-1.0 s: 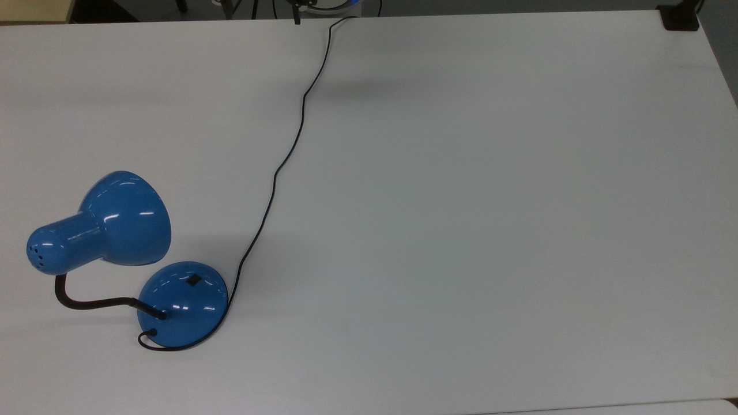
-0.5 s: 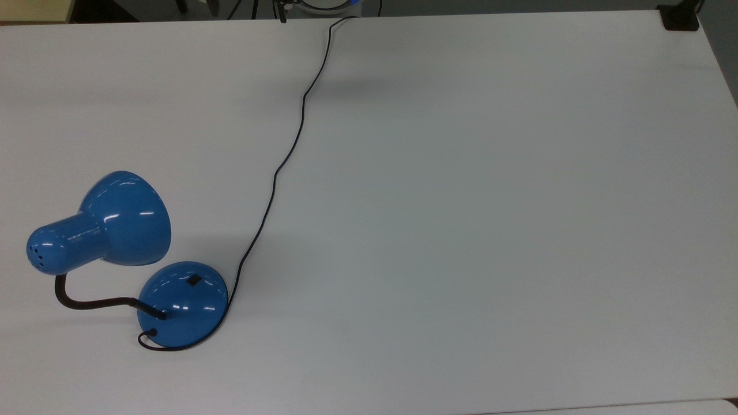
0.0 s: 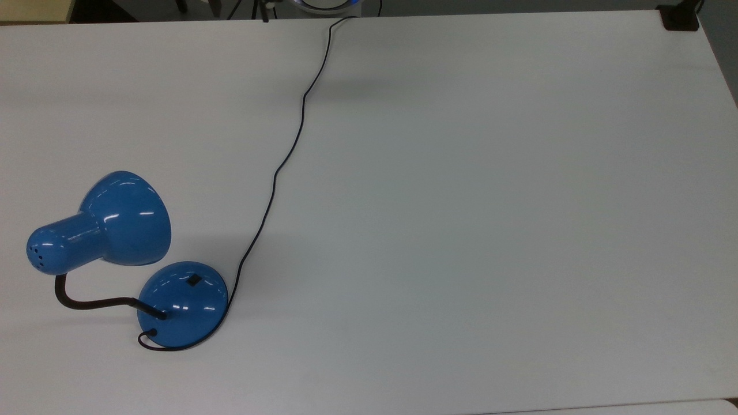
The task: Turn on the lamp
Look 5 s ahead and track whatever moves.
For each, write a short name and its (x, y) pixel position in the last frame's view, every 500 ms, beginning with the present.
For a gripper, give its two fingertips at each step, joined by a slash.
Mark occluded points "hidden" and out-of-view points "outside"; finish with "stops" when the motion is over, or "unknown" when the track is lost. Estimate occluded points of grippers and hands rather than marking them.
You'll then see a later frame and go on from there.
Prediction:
gripper: (217, 12)/(263, 17) (223, 61)/(234, 62) (204, 142)/(208, 143) (211, 224)/(211, 224) (211, 256)/(211, 256) (207, 262)/(208, 262) (199, 272)/(200, 272) (192, 280)/(193, 280) (192, 283)/(192, 284) (191, 286)/(191, 286) (187, 289)/(187, 289)

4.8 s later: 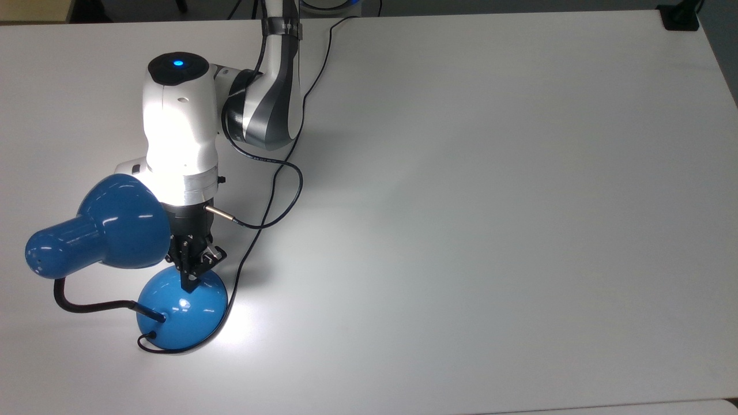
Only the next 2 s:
gripper: (190, 288)/(190, 288) (180, 286)/(180, 287) (221, 231)/(223, 232) (241, 100)/(267, 105) (224, 27)/(285, 29)

